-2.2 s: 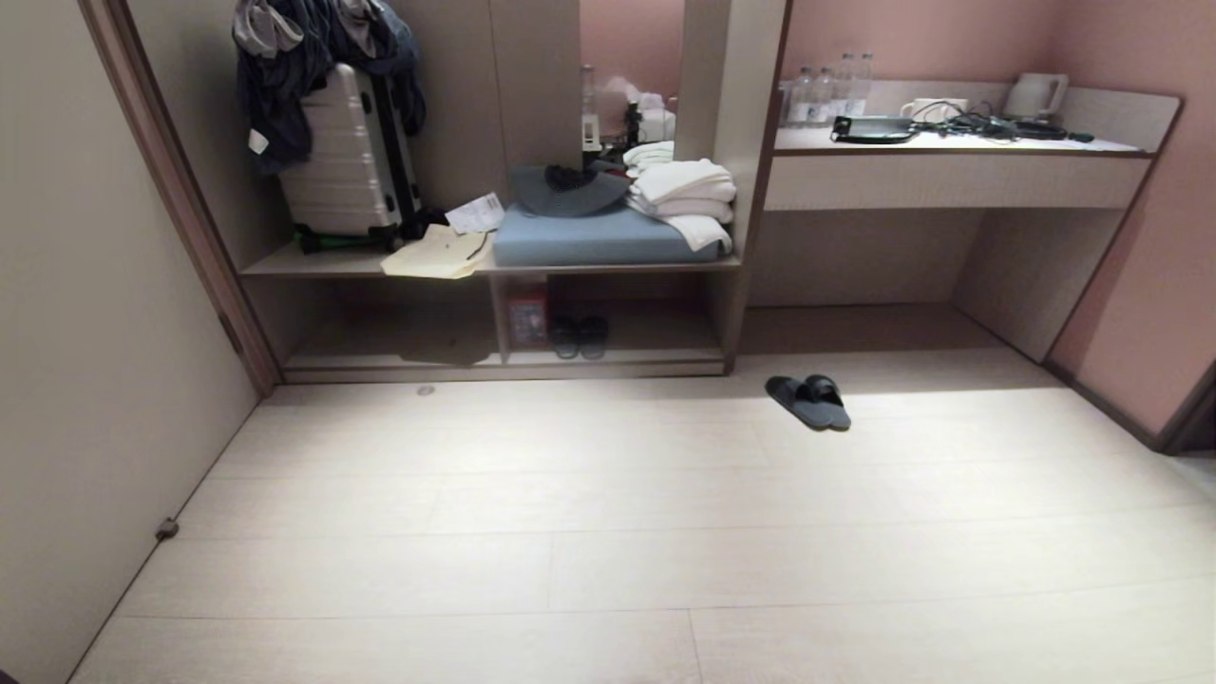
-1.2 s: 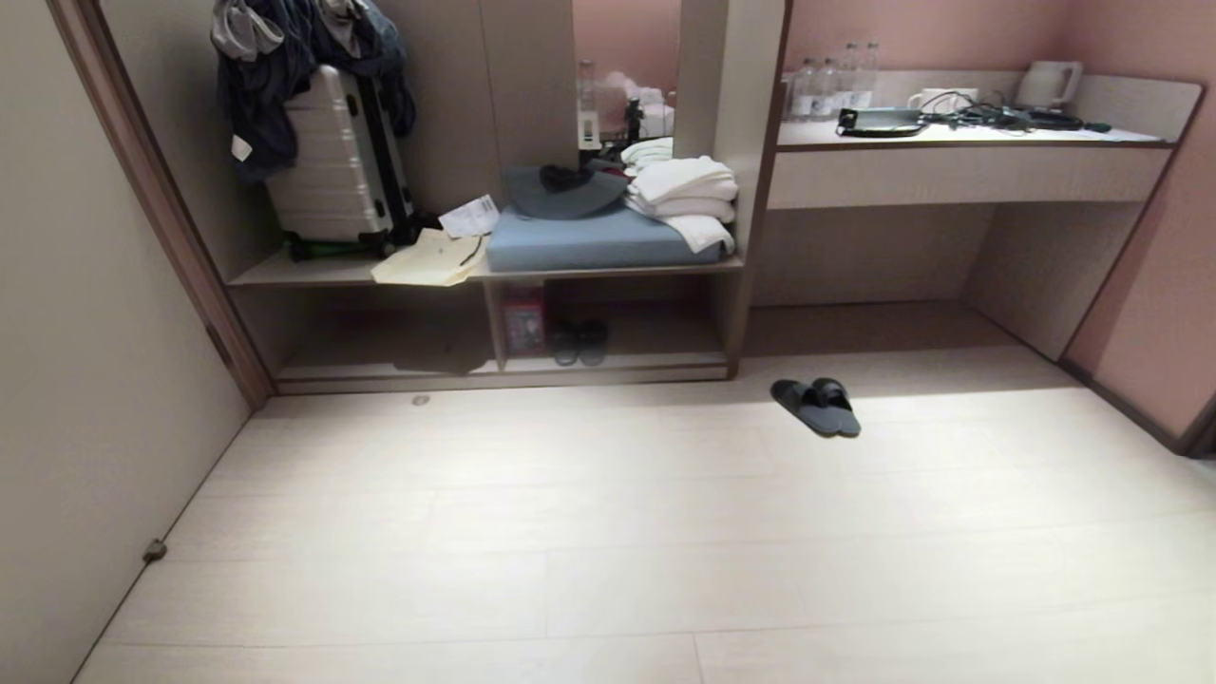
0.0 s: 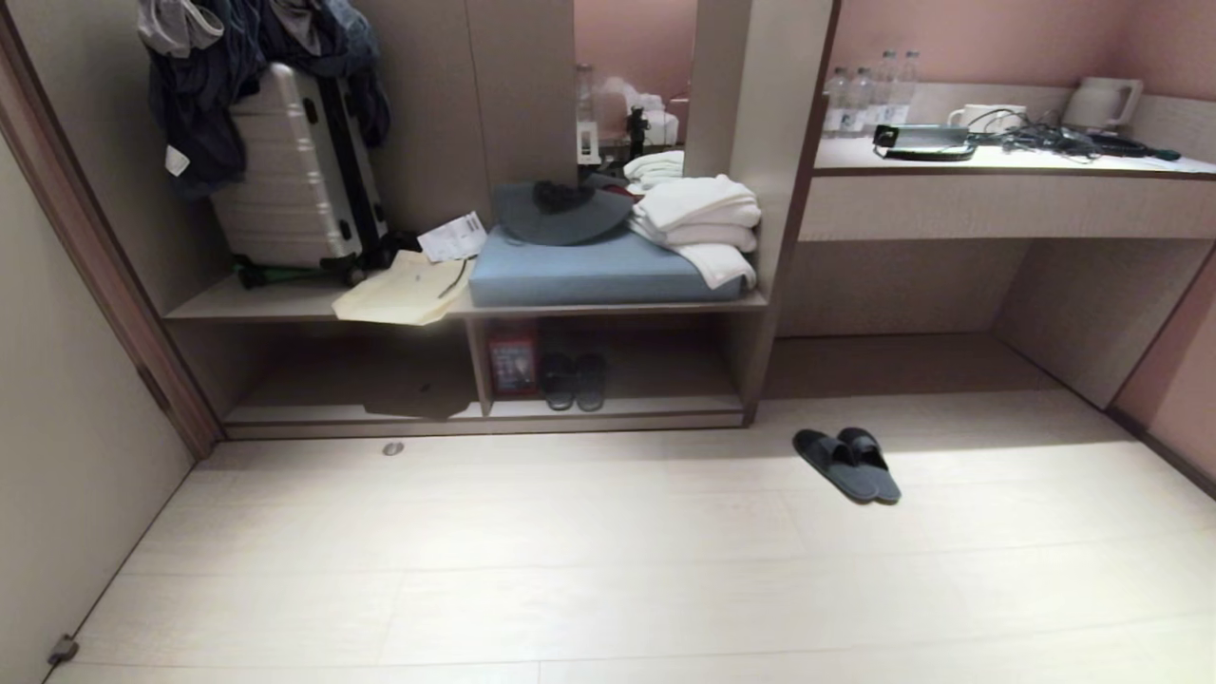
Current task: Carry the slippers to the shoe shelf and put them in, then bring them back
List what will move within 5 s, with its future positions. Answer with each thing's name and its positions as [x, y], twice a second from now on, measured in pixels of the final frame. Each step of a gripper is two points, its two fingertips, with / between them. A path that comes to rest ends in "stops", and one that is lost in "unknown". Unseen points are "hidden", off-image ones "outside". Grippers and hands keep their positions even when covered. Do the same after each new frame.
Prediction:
dark grey slipper: [834, 466] [852, 495] [869, 526] [891, 564] [914, 602] [922, 615] [925, 626] [887, 629] [840, 632] [791, 635] [747, 636]
dark grey slipper: [868, 464] [888, 493] [908, 524] [932, 562] [958, 600] [967, 612] [970, 622] [933, 626] [887, 628] [841, 632] [799, 633]

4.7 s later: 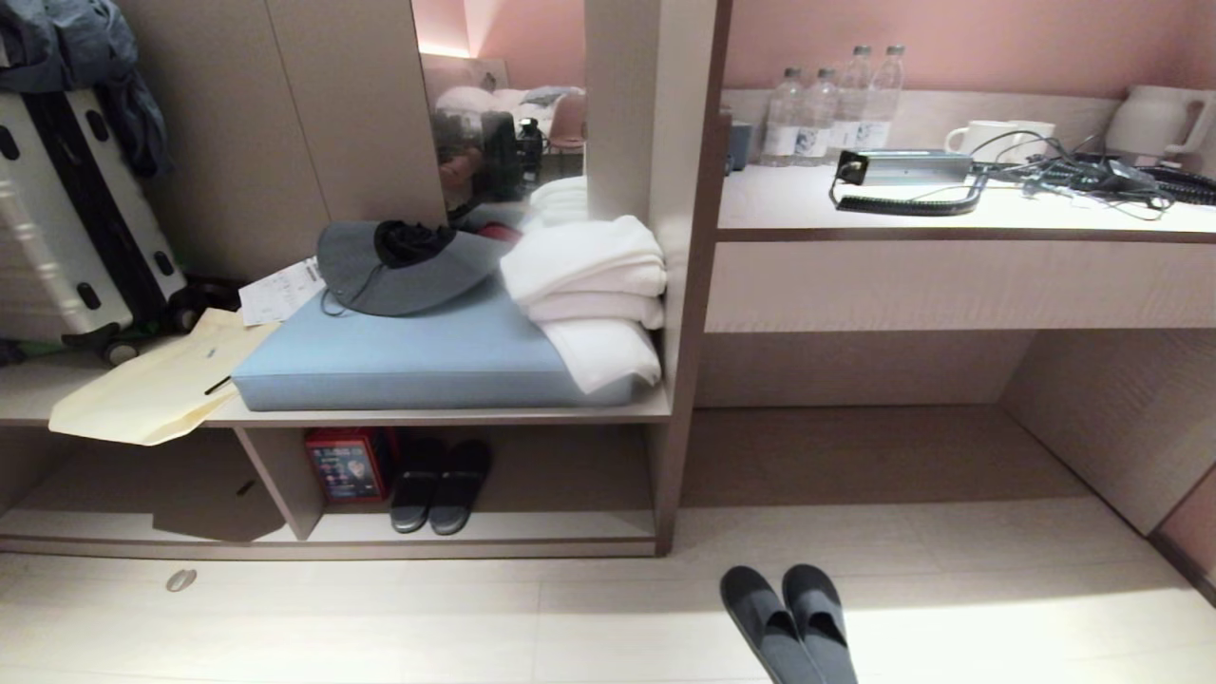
dark grey slipper: [768, 635] [732, 636] [737, 632] [739, 610] [742, 581] [744, 553] [747, 527] [752, 500] [759, 476] [768, 451] [779, 427]
dark grey slipper: [819, 633] [785, 633] [789, 630] [791, 608] [793, 581] [796, 553] [801, 527] [808, 500] [819, 476] [831, 451] [847, 427]

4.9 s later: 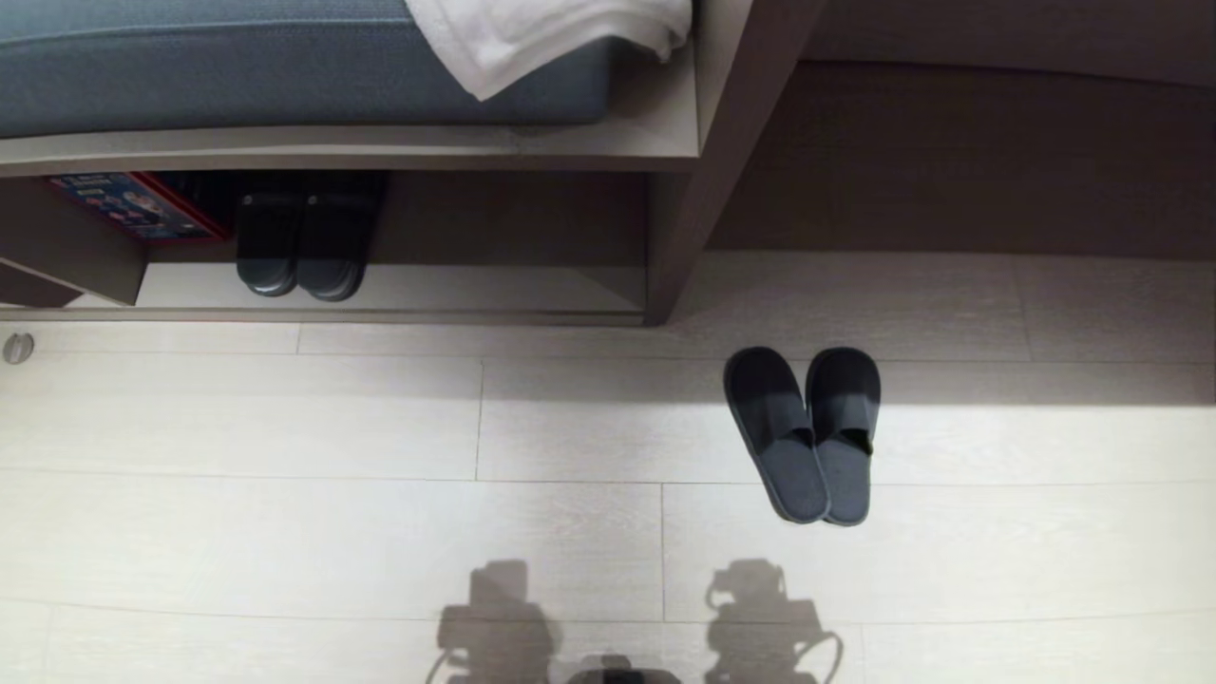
dark grey slipper: [775, 433] [788, 410] [805, 385] [821, 362] [832, 352] [834, 352] [834, 352] [834, 352] [834, 352] [833, 347] [831, 339]
dark grey slipper: [842, 433] [861, 410] [888, 386] [914, 364] [929, 352] [931, 352] [931, 352] [931, 352] [931, 352] [931, 349] [931, 341]
robot's right gripper: outside outside outside outside outside [1095, 500]/[1098, 500] [954, 438]/[998, 430] [927, 401]/[1005, 388] [908, 386]/[997, 381] [880, 343]/[968, 344] [873, 319]/[961, 322]

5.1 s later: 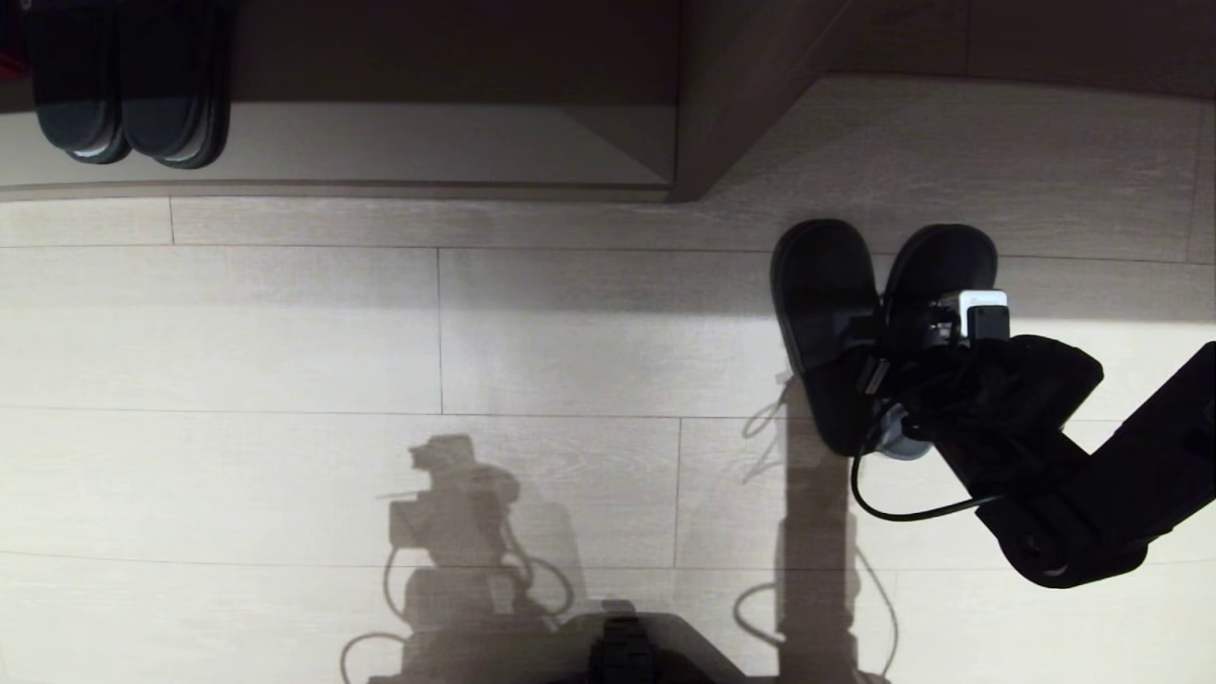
dark grey slipper: [830, 336] [832, 335] [863, 322] [924, 383] [1102, 523] [1204, 629] [1173, 664] stops
dark grey slipper: [931, 338] [917, 336] [949, 330] [1016, 383] [1208, 484] hidden hidden hidden hidden hidden hidden
robot's right gripper: [876, 318]/[956, 322] [910, 322]/[913, 322] [936, 302]/[938, 302] [999, 352]/[1003, 352] [1180, 456]/[1184, 455] outside outside stops

